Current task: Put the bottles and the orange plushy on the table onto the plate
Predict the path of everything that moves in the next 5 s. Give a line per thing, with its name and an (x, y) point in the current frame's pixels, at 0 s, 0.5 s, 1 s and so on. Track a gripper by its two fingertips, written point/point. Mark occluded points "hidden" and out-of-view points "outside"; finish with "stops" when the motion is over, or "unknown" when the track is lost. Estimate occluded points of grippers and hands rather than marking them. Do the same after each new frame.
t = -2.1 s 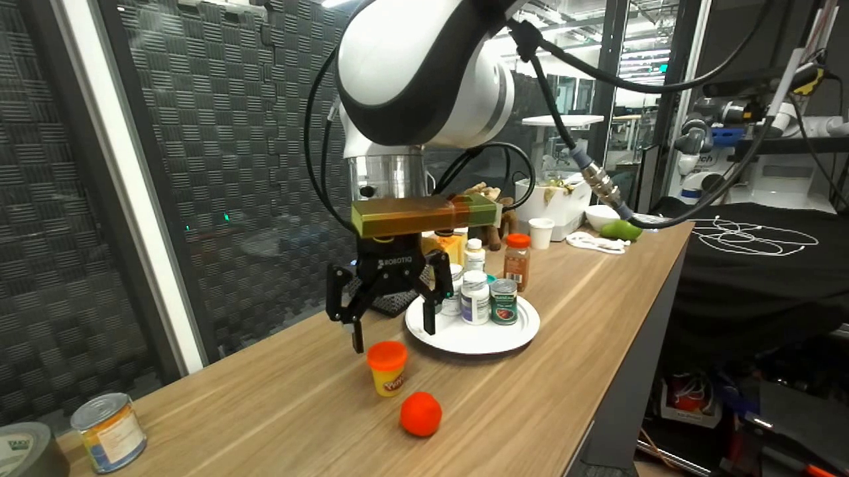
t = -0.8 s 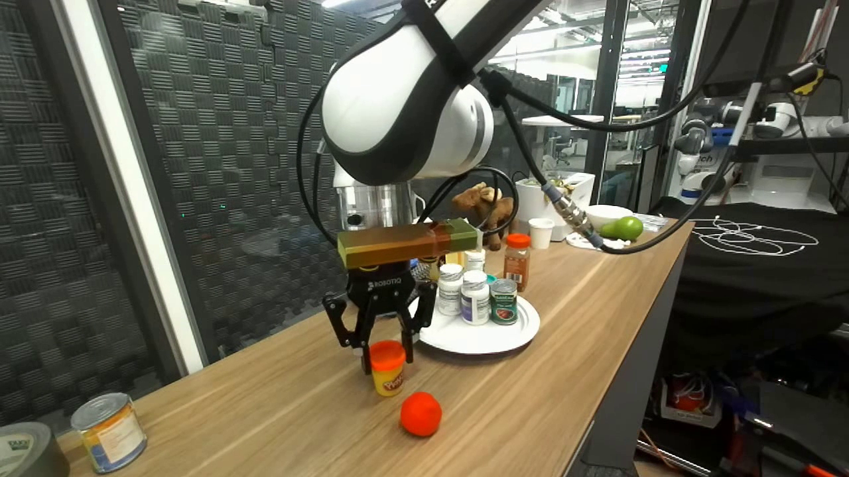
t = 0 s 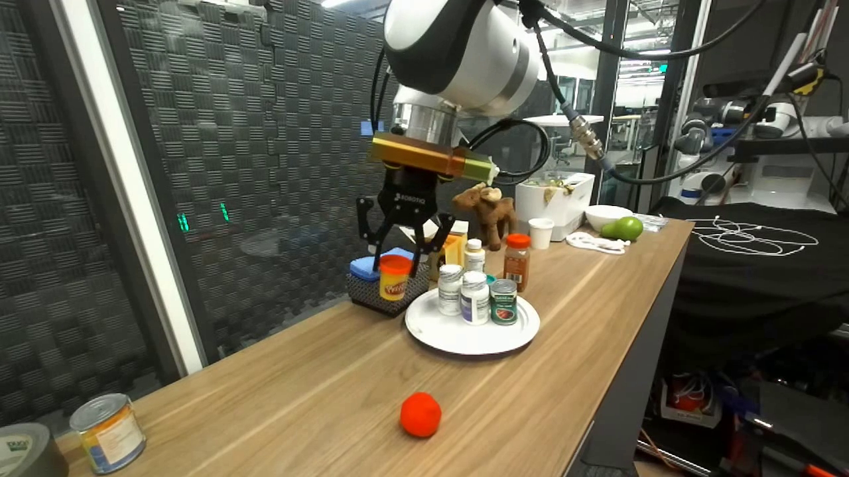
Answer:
yellow Play-Doh tub with orange lid: (394, 277) (418, 291) (431, 302) (435, 308) (435, 309) (435, 309) hidden hidden hidden hidden hidden
gripper: (411, 276)/(378, 271) (436, 285)/(406, 281) (450, 302)/(420, 301) (451, 306)/(420, 305) (454, 290)/(399, 288) (463, 318)/(397, 327) (463, 382)/(389, 402) (467, 393)/(394, 417) (464, 398)/(394, 425) (441, 409)/(396, 427) (436, 404)/(400, 416)

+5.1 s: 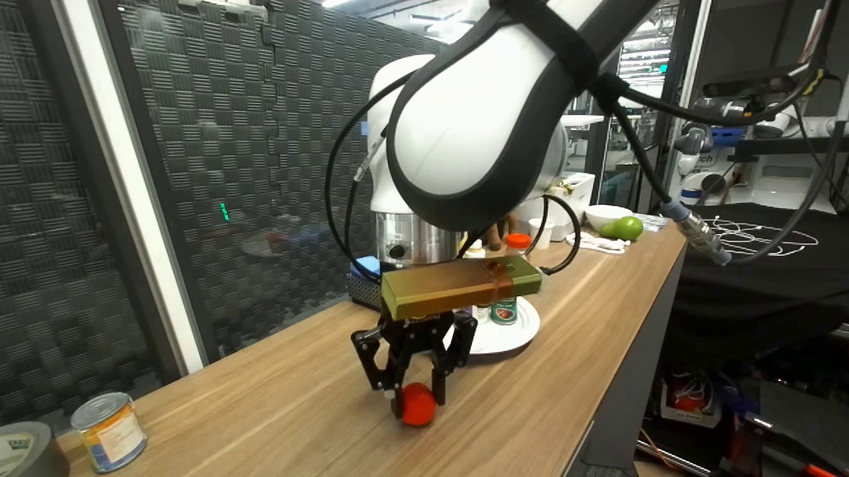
orange plush ball: (417, 404) (412, 329) (442, 295) (451, 304) (450, 315) (448, 321) (446, 326) stops
gripper: (436, 401)/(399, 412) (429, 330)/(394, 329) (459, 297)/(429, 293) (467, 307)/(438, 305) (467, 318)/(437, 317) (470, 325)/(431, 325) (472, 306)/(416, 303) (488, 227)/(436, 211) (534, 215)/(488, 200) (527, 237)/(483, 225) (530, 241)/(488, 233)

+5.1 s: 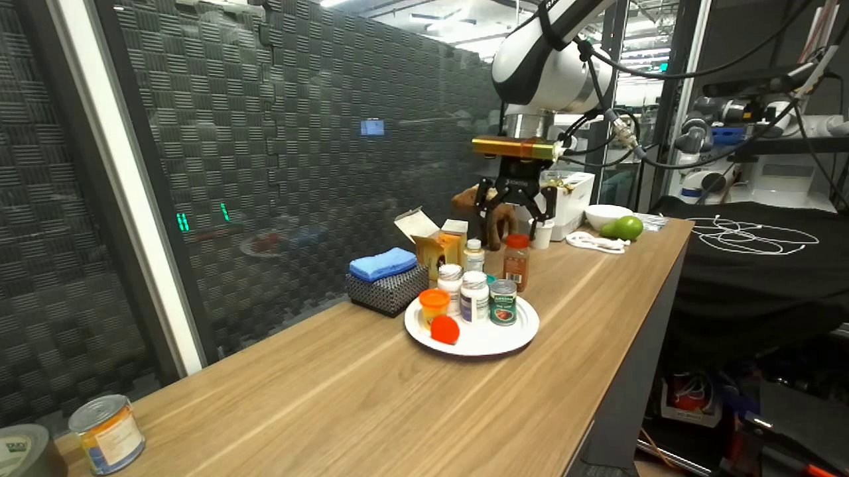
spice bottle with red cap: (516, 262) (515, 262) (515, 261) (531, 256) (552, 266) (540, 280) (505, 291) (482, 303) (474, 309) stops
gripper: (532, 241)/(490, 233) (528, 245)/(498, 239) (527, 244)/(505, 239) (542, 237)/(518, 231) (578, 250)/(546, 243) (567, 258)/(531, 252) (524, 268)/(490, 262) (497, 281)/(466, 275) (493, 289)/(462, 284) (491, 291)/(458, 286) (511, 254)/(457, 244)

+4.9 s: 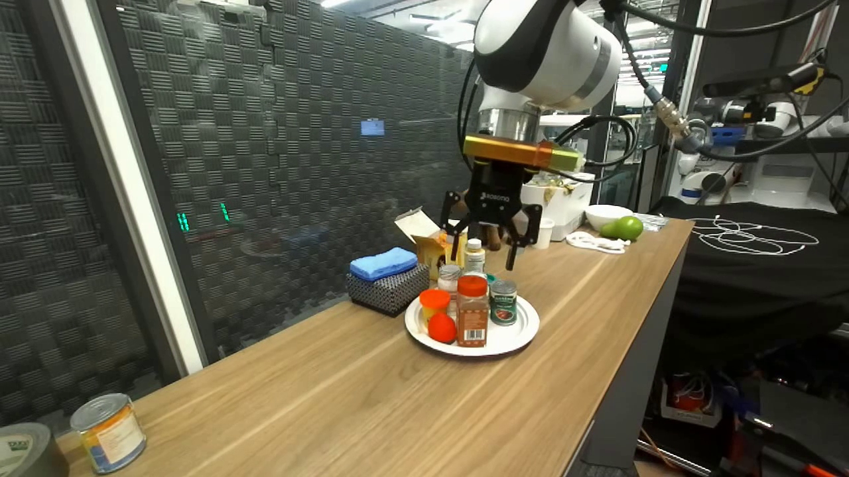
small pale bottle with white cap: (474, 260) (474, 260) (474, 260) (474, 260) (474, 259) (476, 259) (483, 256) (515, 257) (554, 288) (554, 291) (531, 285)
gripper: (508, 271)/(457, 263) (506, 221)/(457, 210) (492, 223)/(446, 216) (490, 240)/(447, 233) (496, 245)/(456, 237) (485, 250)/(467, 246) (491, 245)/(478, 242) (524, 238)/(510, 234) (570, 275)/(552, 271) (570, 276)/(549, 272) (551, 266)/(530, 261)

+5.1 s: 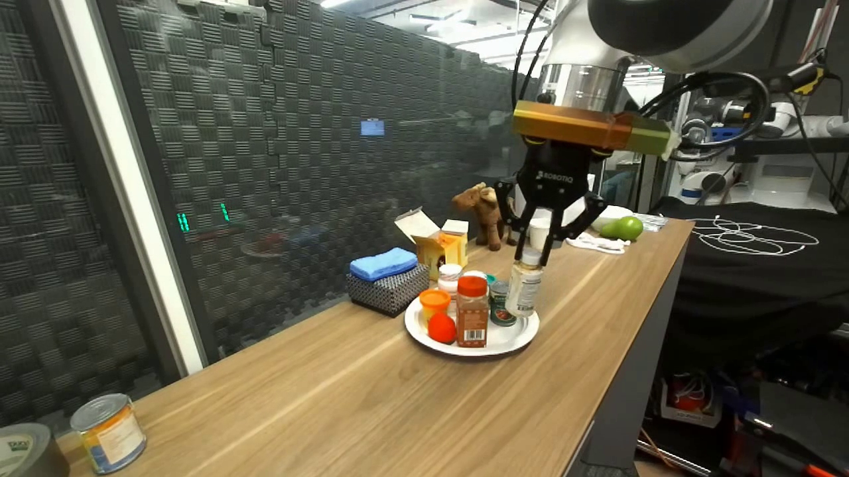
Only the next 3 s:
small pale bottle with white cap: (524, 284) (506, 295) (504, 310) (500, 309) (496, 309) stops
gripper: (541, 263)/(520, 258) (521, 276)/(501, 272) (517, 287)/(497, 284) (512, 291)/(493, 287) (508, 291)/(489, 287) (545, 282)/(493, 275) (662, 233)/(591, 248)

